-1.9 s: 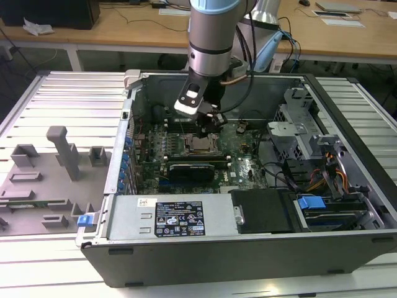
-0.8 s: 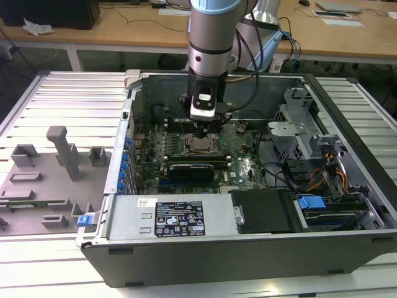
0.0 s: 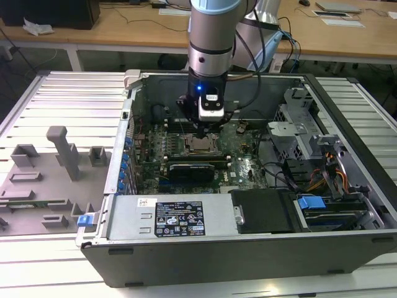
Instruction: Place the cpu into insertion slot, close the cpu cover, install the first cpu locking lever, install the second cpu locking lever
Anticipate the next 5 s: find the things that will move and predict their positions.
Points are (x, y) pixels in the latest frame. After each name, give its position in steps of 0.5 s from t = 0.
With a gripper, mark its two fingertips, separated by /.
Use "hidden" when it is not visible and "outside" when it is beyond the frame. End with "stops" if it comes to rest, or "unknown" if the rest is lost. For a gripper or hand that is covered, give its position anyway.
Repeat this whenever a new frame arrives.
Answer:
gripper: (201, 137)/(201, 137) (201, 137)/(201, 137) (201, 137)/(201, 137) (201, 137)/(201, 137) (201, 137)/(201, 137) (201, 138)/(201, 138) (201, 139)/(201, 139) (197, 140)/(197, 140) (195, 143)/(195, 143) (192, 144)/(191, 144) (190, 146)/(190, 146)

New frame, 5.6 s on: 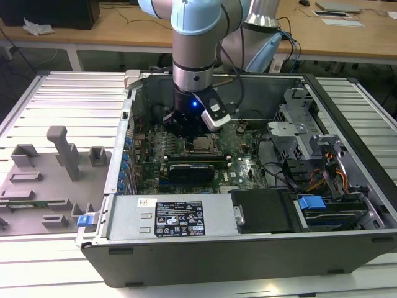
gripper: (190, 147)/(189, 147) (190, 144)/(190, 144) (191, 142)/(191, 142) (199, 142)/(199, 142) (201, 141)/(201, 141) (202, 134)/(202, 134) (202, 131)/(202, 131) stops

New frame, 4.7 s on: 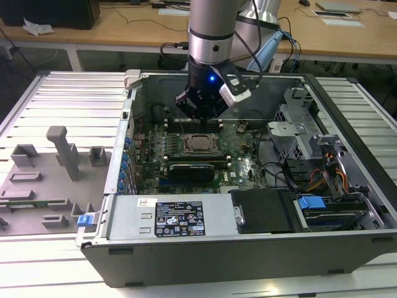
gripper: (202, 130)/(202, 130) (198, 130)/(198, 130) (194, 130)/(194, 130) (190, 130)/(190, 130) (186, 130)/(185, 130) (180, 130)/(180, 130) (176, 126)/(175, 126) (172, 120)/(172, 120) (172, 118)/(172, 118) (179, 118)/(178, 118) (187, 118)/(187, 118)

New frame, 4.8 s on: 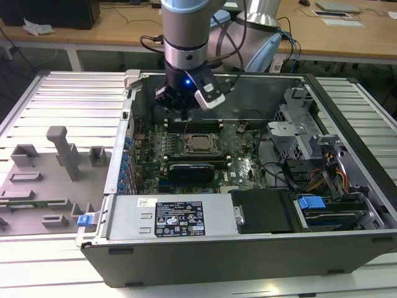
metal cpu locking lever: (187, 125) (191, 126) (195, 128) (197, 129) stops
gripper: (184, 118)/(183, 118) (193, 119)/(192, 119) (194, 119)/(194, 119) (197, 119)/(197, 119) (197, 121)/(197, 121) (197, 124)/(197, 124) (198, 127)/(198, 127) (199, 129)/(199, 129) (200, 129)/(199, 129) stops

